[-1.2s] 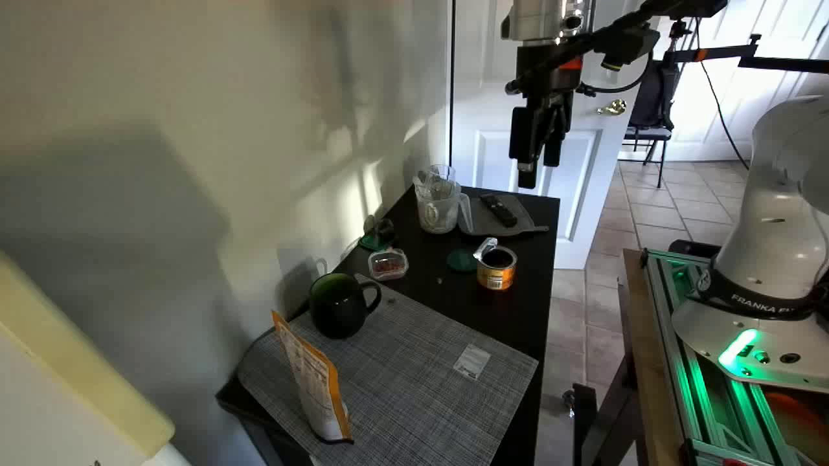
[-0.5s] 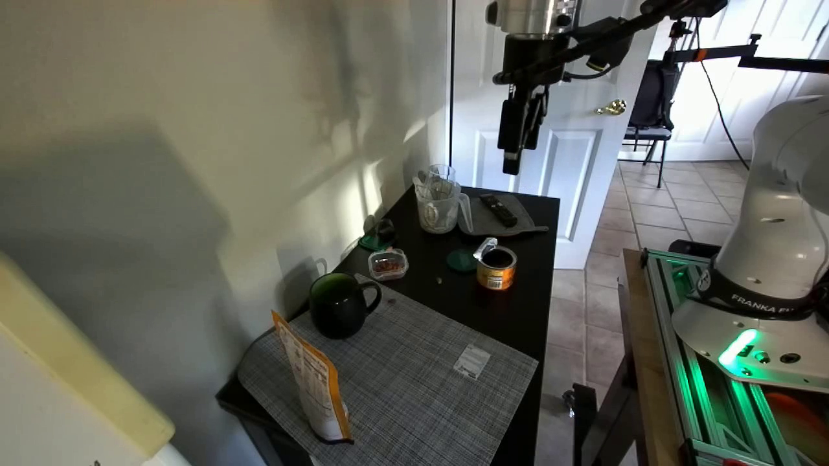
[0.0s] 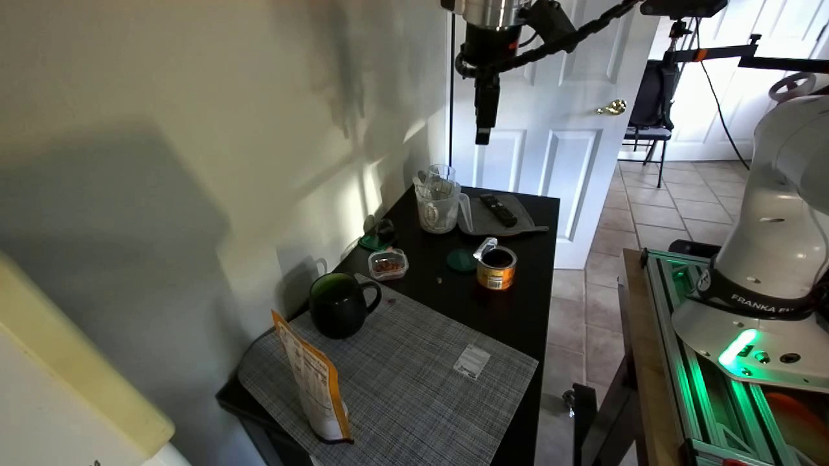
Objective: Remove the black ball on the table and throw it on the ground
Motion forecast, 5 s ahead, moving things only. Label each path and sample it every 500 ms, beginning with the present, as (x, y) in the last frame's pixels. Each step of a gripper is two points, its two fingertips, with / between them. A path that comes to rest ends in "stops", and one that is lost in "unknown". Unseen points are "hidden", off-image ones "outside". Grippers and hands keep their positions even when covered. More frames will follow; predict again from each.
gripper: (480, 115)/(481, 142) (449, 123)/(458, 146) (448, 122)/(456, 145) (438, 129)/(446, 153) (415, 185)/(418, 210) (413, 201)/(414, 225) (395, 204)/(392, 229) (386, 211)/(380, 236) (383, 215)/(377, 240) (382, 223)/(378, 237) (373, 219)/(369, 231)

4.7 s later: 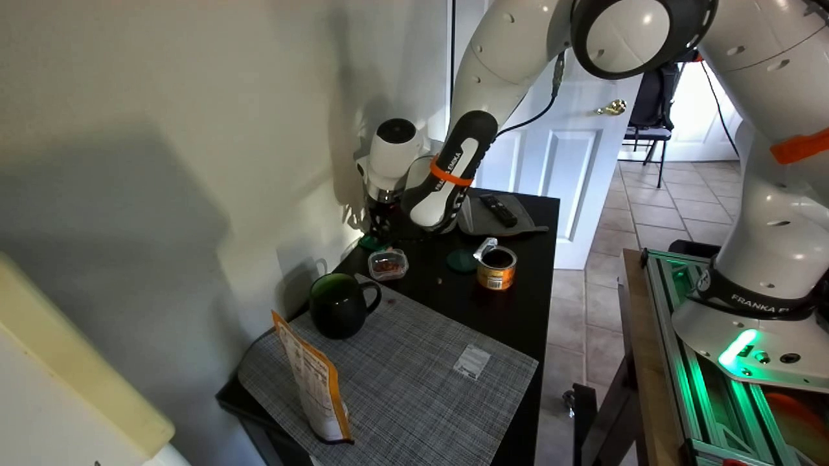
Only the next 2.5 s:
black ball: (382, 229) (378, 218) (425, 250) (476, 284) (519, 315) hidden
gripper: (379, 222)/(375, 235) (376, 212)/(372, 224) (403, 207)/(404, 218) (449, 233)/(457, 241) (491, 226)/(514, 230) (501, 205)/(527, 205)

